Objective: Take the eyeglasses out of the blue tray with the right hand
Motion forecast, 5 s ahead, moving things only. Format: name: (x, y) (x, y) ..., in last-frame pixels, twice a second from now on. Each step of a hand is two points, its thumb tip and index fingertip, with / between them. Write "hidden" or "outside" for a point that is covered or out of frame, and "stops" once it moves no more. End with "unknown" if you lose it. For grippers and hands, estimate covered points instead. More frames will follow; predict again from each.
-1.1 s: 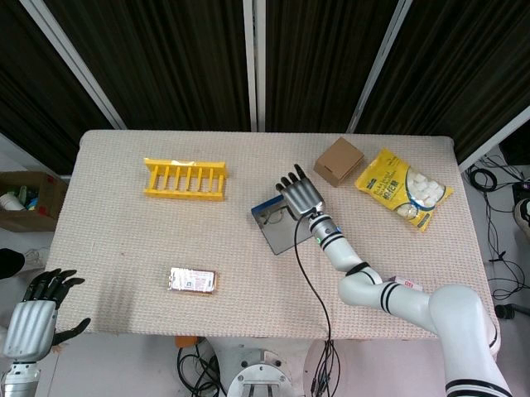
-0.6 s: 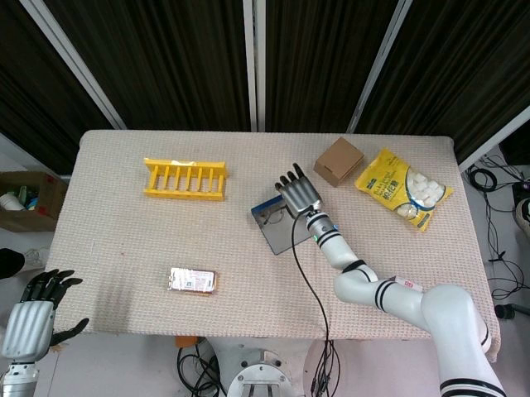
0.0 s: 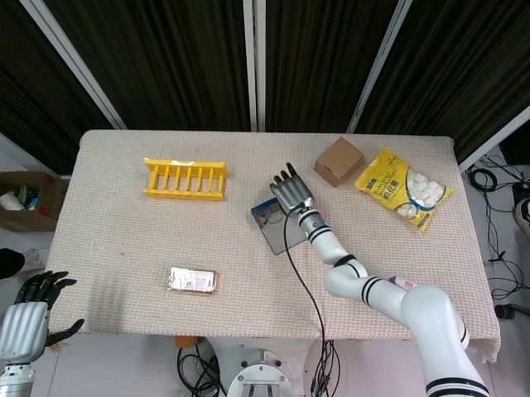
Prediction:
thin-framed eyeglasses: (281, 213) (281, 213) (284, 212) (298, 222) (306, 237) (306, 237) (306, 237) (304, 237) (289, 254) (278, 274) (277, 275)
right robot hand: (281, 203)/(272, 185) (281, 203)/(272, 186) (285, 203)/(277, 183) (291, 205)/(285, 182) (297, 212)/(289, 191) (312, 236)/(302, 217) (305, 237)/(295, 222) (301, 237)/(293, 223) (287, 253)/(280, 243) (286, 264)/(271, 248) (303, 256)/(277, 227)

